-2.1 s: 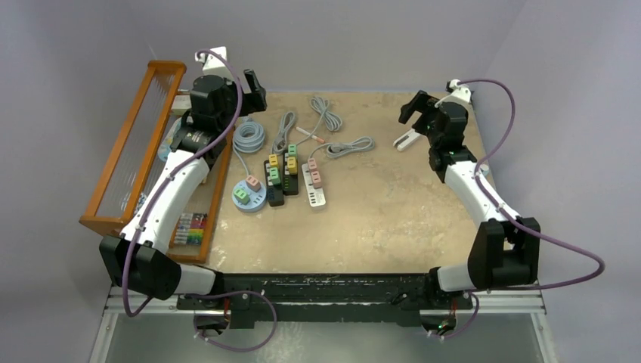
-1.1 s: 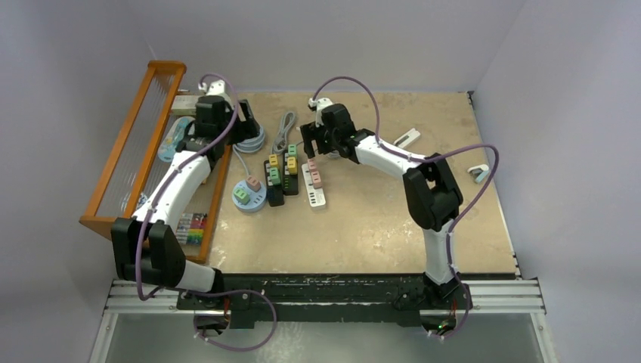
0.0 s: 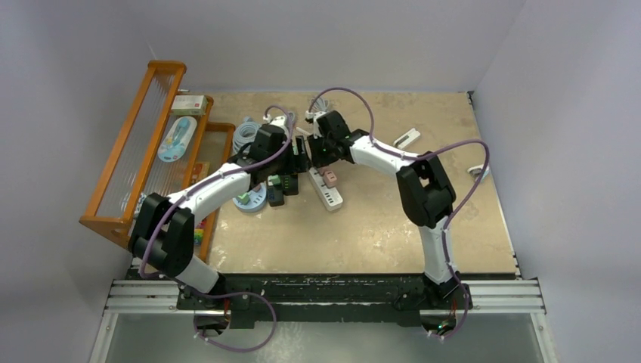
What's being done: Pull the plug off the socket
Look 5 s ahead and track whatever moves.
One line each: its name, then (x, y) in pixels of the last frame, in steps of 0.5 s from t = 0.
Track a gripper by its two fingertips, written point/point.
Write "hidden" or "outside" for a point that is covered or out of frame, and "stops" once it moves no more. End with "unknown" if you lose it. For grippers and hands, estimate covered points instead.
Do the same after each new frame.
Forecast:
white power strip: (325, 189) (332, 168) (328, 170) (324, 170) (323, 167) (322, 168) (322, 168) (329, 166) (330, 162) (316, 155) (321, 141)
pink plug: (322, 167) (334, 147) (342, 140) (367, 157) (376, 187) stops
pink plug: (330, 178) (340, 160) (338, 163) (336, 166) (335, 164) (334, 165) (334, 165) (342, 164) (356, 158) (362, 156) (360, 169)
robot's left gripper: (291, 166)/(311, 164) (311, 166)/(328, 162) (322, 169)/(327, 168) (321, 165)/(328, 164) (318, 166)/(324, 165) (317, 166)/(324, 164) (317, 166)/(324, 164) (318, 166)/(325, 164) (331, 159)/(337, 158) (307, 149)/(314, 148) (318, 133)/(326, 132)
robot's right gripper: (315, 162)/(321, 160) (324, 135)/(329, 134) (321, 132)/(327, 131) (367, 149)/(373, 149) (362, 172)/(375, 176) (340, 144)/(356, 140) (330, 162)/(342, 159) (334, 164)/(338, 163) (350, 158)/(353, 157) (361, 146)/(366, 145) (359, 168)/(364, 169)

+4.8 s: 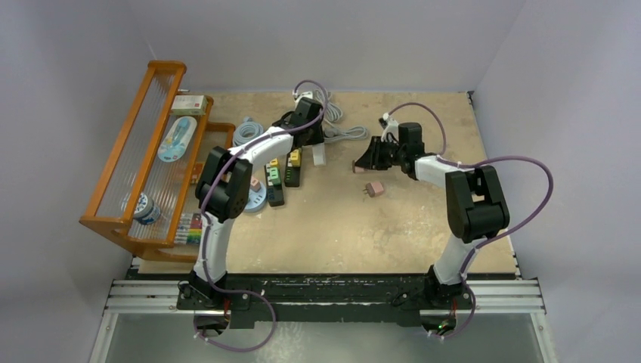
white power strip: (319, 144) (325, 135) (332, 127) (320, 128) (317, 128) hidden hidden (319, 135) (320, 143) (317, 145) (316, 147)
pink plug: (359, 166) (364, 174) (371, 176) stops
black power strip with white sockets: (293, 166) (295, 162) (296, 160) (296, 160) (296, 160) (296, 160) (299, 159) (305, 153) (312, 135) (316, 136) (317, 136)
green plug: hidden hidden (301, 140) (301, 139) (301, 138) hidden hidden (306, 129) (313, 111) (317, 111) (320, 113)
grey cable bundle: (327, 108) (329, 104) (330, 101) (330, 100) (330, 100) (330, 100) (330, 100) (325, 103) (317, 106) stops
robot's left gripper: (314, 139)/(321, 138) (321, 130)/(328, 128) (330, 121)/(337, 120) (299, 106)/(321, 104) (232, 67)/(257, 57) (222, 110)/(248, 99) (228, 119)/(253, 108) (245, 129)/(266, 117) (284, 140)/(304, 129) (300, 138)/(315, 127) (314, 133)/(318, 130)
robot's right gripper: (357, 163)/(361, 163) (364, 172)/(369, 172) (366, 172)/(379, 174) (366, 160)/(388, 162) (325, 118)/(349, 112) (288, 137)/(310, 128) (291, 152)/(308, 145) (305, 153)/(311, 151) (313, 122)/(319, 120) (316, 123)/(322, 122) (320, 124)/(326, 122)

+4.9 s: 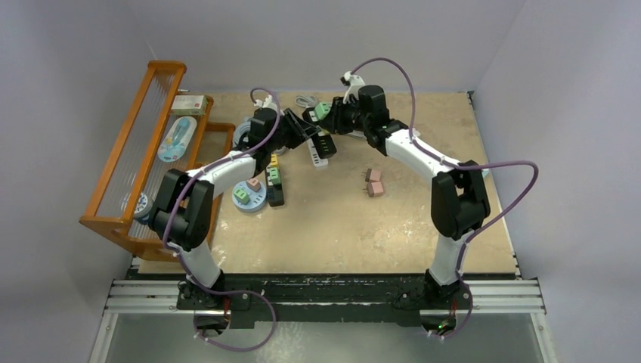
white power strip: (316, 146) (317, 147) (317, 147) (316, 147) (312, 159) stops
black power strip with white sockets: (319, 134) (311, 141) (301, 141) (292, 142) (284, 147) (283, 148) (284, 148) (284, 148) (285, 149) (288, 149) (291, 149)
yellow plug: hidden hidden (347, 176) (350, 213) (350, 222) (345, 218) (339, 199) stops
green plug: (322, 110) (313, 120) (308, 121) (301, 121) (291, 126) (290, 127) (291, 127) (291, 127) (292, 128) (296, 128) (299, 128)
grey cable bundle: (316, 104) (319, 100) (319, 101) (314, 104) (304, 111) stops
robot's left gripper: (314, 133)/(318, 130) (303, 141)/(309, 137) (295, 140)/(301, 137) (286, 139)/(293, 136) (275, 146)/(282, 143) (277, 145)/(283, 142) (278, 145)/(284, 142) (278, 146)/(285, 142) (279, 146)/(285, 143) (283, 145)/(289, 142) (285, 146)/(292, 143)
robot's right gripper: (319, 124)/(325, 122) (329, 107)/(336, 105) (340, 171)/(345, 169) (342, 210)/(347, 208) (340, 221)/(344, 220) (337, 214)/(341, 214) (331, 196)/(336, 196) (323, 190)/(337, 190) (320, 166)/(338, 163) (310, 122)/(329, 114) (300, 121)/(314, 116)

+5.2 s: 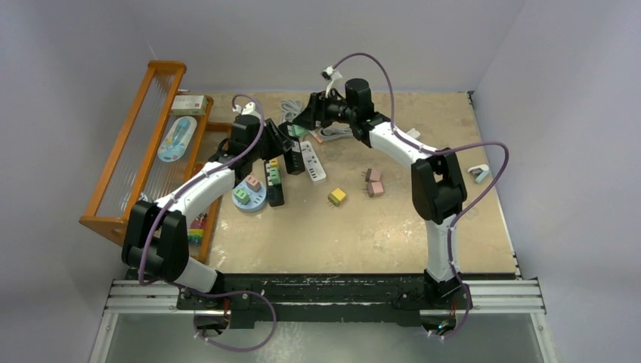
white power strip: (311, 161) (311, 161) (311, 166) (312, 177) (312, 178) stops
black power strip with white sockets: (291, 149) (293, 150) (298, 152) (299, 149) (288, 151) (293, 145) (301, 133) (307, 123) (303, 133) (299, 141) (297, 141)
green plug: (299, 128) (299, 129) (302, 132) (311, 128) hidden hidden (356, 139) (357, 150) (358, 169) (348, 184) (327, 193)
grey cable bundle: (301, 112) (301, 112) (300, 112) (302, 115) (307, 117) (312, 116) (319, 115) (323, 112) stops
white pen with orange cap: (311, 132) (311, 132) (311, 135) (311, 142) stops
robot's left gripper: (286, 146)/(292, 143) (287, 146)/(293, 143) (290, 150)/(297, 147) (300, 149)/(306, 146) (282, 151)/(289, 147) (284, 147)/(291, 144) (292, 132)/(298, 129) (302, 123)/(308, 119) (298, 133)/(305, 130) (283, 138)/(305, 133) (256, 125)/(282, 121)
robot's right gripper: (293, 122)/(305, 117) (292, 130)/(296, 129) (298, 130)/(303, 128) (310, 128)/(315, 126) (321, 119)/(326, 117) (337, 129)/(342, 127) (351, 129)/(356, 128) (353, 144)/(358, 144) (355, 172)/(360, 171) (342, 178)/(347, 176) (318, 194)/(323, 191)

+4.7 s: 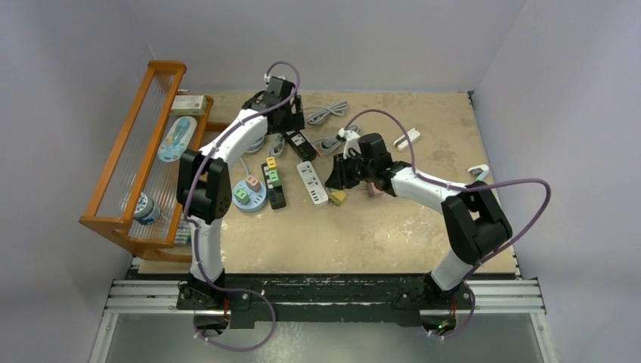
white power strip: (312, 183) (312, 183) (311, 183) (306, 179) (302, 176) stops
green plug: (333, 185) (323, 199) (328, 212) (329, 205) (325, 174) (327, 157) (335, 160) (343, 171) (347, 180) (350, 183) (343, 187)
robot's left gripper: (275, 131)/(300, 128) (239, 119)/(266, 113) (239, 122)/(266, 115) (238, 123)/(266, 116) stops
robot's right gripper: (327, 183)/(332, 181) (315, 198)/(320, 194) (324, 212)/(329, 209) (322, 205)/(328, 202) (322, 168)/(328, 166) (320, 150)/(325, 148) (333, 157)/(338, 156) (336, 167)/(341, 166) (342, 176)/(346, 175) (346, 179)/(351, 179) (337, 183)/(342, 182)

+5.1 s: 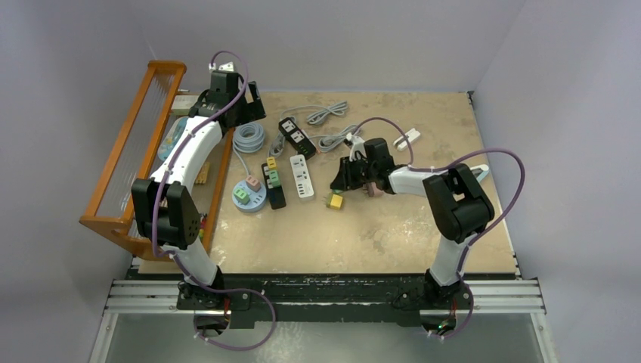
robot's right gripper: (332, 185)/(336, 184) (325, 183)/(329, 181) (325, 184)/(329, 182) (325, 184)/(339, 179) (333, 183)/(349, 178) (336, 186)/(349, 180) (337, 186)/(350, 179) (335, 190)/(347, 182) (336, 198)/(349, 190) (338, 195)/(347, 189) (340, 191)/(346, 187)

